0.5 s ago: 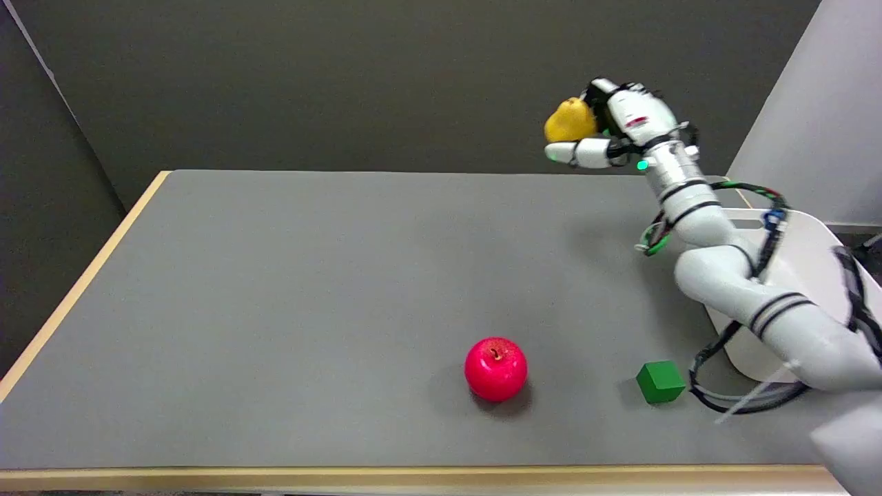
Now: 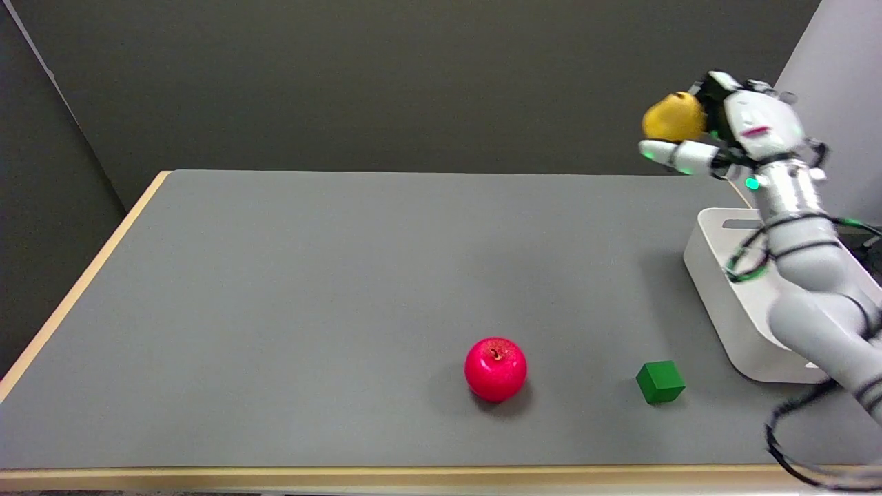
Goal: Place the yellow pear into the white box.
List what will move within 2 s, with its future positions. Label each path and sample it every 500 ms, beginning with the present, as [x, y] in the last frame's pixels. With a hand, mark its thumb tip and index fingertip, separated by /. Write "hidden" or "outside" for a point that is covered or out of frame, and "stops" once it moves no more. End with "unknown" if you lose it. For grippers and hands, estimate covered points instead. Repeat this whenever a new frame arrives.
yellow pear: [674, 118] [781, 163] [808, 215] [780, 257] [752, 264]
robot hand: [644, 147]/[689, 99] [741, 187]/[805, 147] [769, 237]/[832, 204] [766, 237]/[825, 189] [755, 224]/[816, 161]

